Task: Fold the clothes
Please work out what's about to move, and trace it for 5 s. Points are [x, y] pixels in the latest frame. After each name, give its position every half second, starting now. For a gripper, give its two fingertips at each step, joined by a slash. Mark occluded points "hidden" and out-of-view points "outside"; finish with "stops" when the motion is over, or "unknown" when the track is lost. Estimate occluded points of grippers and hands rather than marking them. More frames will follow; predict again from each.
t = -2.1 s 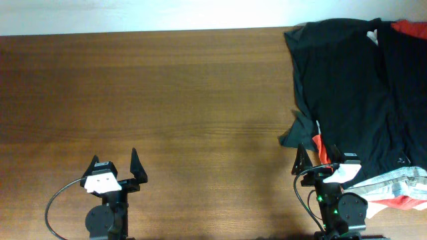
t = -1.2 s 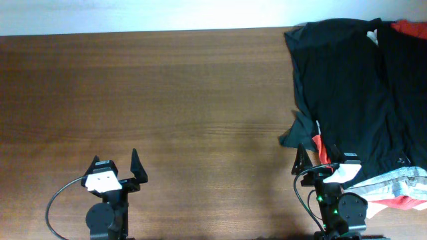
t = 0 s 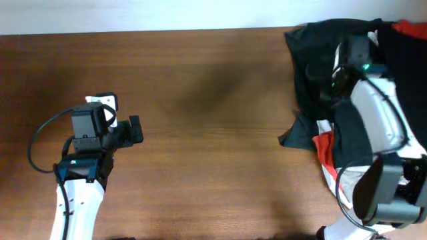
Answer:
black shorts: [372, 103] [311, 107] [262, 107] [217, 105] [179, 104] [168, 106] [163, 102] [180, 101] [181, 128] [175, 139] [193, 113]
robot's left gripper: [96, 124]/[132, 118] [107, 111]/[142, 108] [218, 146]/[245, 152] [222, 161]/[222, 161] [112, 134]/[142, 121] [112, 167]/[112, 167] [100, 173]/[100, 173] [98, 124]/[98, 124] [82, 139]/[82, 139] [102, 153]/[102, 153] [133, 121]/[133, 121]
robot's right gripper: [332, 94]/[332, 94] [230, 126]/[240, 122] [300, 89]/[323, 93] [301, 90]/[324, 94] [293, 90]/[319, 94] [293, 94]/[319, 98] [237, 139]/[246, 139] [298, 90]/[299, 90] [315, 107]/[332, 107] [235, 122]/[249, 120] [266, 55]/[284, 59]

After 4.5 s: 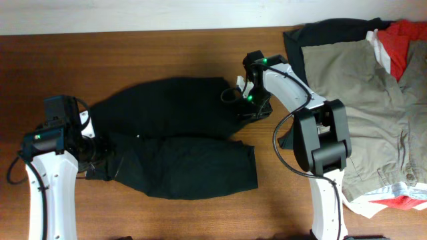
black shorts: [175, 139] [193, 113] [206, 91] [201, 91] [199, 112] [199, 115] [190, 117] [168, 119] [179, 121] [191, 121] [185, 119]
robot's left gripper: [102, 153]/[102, 153] [133, 121]/[133, 121] [134, 128]/[134, 128] [115, 146]/[115, 146] [113, 140]/[113, 140] [108, 159]/[134, 141] [115, 122]/[116, 121] [102, 102]/[102, 102] [137, 91]/[138, 91] [169, 74]/[194, 72] [160, 86]/[173, 86]
robot's right gripper: [235, 122]/[249, 120] [266, 55]/[284, 59] [265, 91]/[265, 91] [309, 64]/[309, 64] [240, 48]/[243, 48] [247, 88]/[269, 87] [219, 110]/[222, 109] [156, 150]/[162, 145] [248, 129]/[256, 128] [261, 109]/[273, 109] [275, 80]/[292, 80]

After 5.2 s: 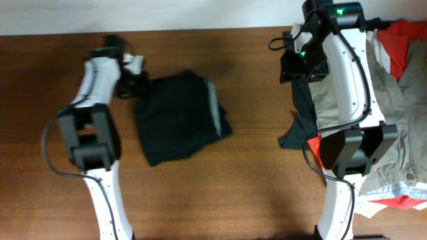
black shorts: [181, 118] [67, 123] stops
robot's left gripper: [148, 91]/[149, 91] [8, 147]/[21, 129] [98, 98]/[128, 91] [98, 124]/[139, 121] [100, 144]/[138, 140] [102, 146]/[140, 142] [103, 146]/[140, 142] [95, 144]/[135, 139] [104, 154]/[140, 150] stops
robot's right gripper: [280, 80]/[297, 80] [281, 79]/[300, 79] [305, 74]/[337, 81] [325, 126]/[365, 129] [316, 137]/[355, 138] [311, 141]/[351, 137] [300, 146]/[336, 142] stops

